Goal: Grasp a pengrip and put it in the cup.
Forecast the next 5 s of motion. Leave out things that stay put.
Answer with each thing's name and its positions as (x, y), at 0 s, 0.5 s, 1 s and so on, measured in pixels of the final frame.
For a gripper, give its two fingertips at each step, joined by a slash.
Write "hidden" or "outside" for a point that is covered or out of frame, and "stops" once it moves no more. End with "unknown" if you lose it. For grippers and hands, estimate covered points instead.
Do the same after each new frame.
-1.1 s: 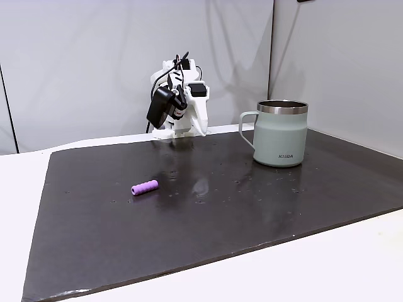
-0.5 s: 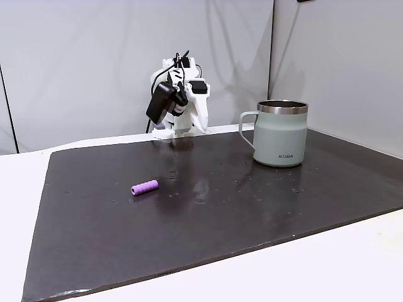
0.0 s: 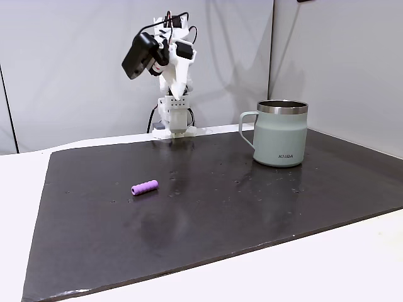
purple pen grip: (145, 187) (145, 187) (145, 187) (145, 187) (145, 187) (145, 187) (145, 187) (145, 187) (145, 187) (160, 162) (207, 84)
white robot gripper: (178, 99)/(176, 98) (164, 92)/(159, 94) (150, 89)/(143, 93) (140, 104)/(134, 106) (134, 130)/(129, 130) (136, 151)/(131, 151) (143, 179)/(137, 176) (148, 189)/(142, 185) (148, 189)/(143, 185) (162, 164)/(157, 160) (210, 85)/(203, 83)

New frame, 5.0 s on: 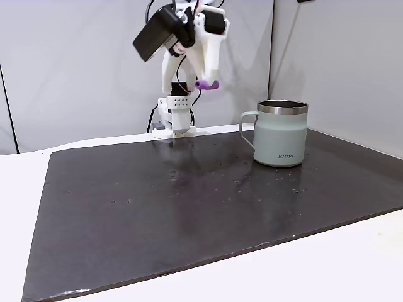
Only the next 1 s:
purple pen grip: (207, 84) (268, 64) (279, 78)
white robot gripper: (210, 85)/(203, 83) (271, 64)/(264, 64) (283, 77)/(275, 77)

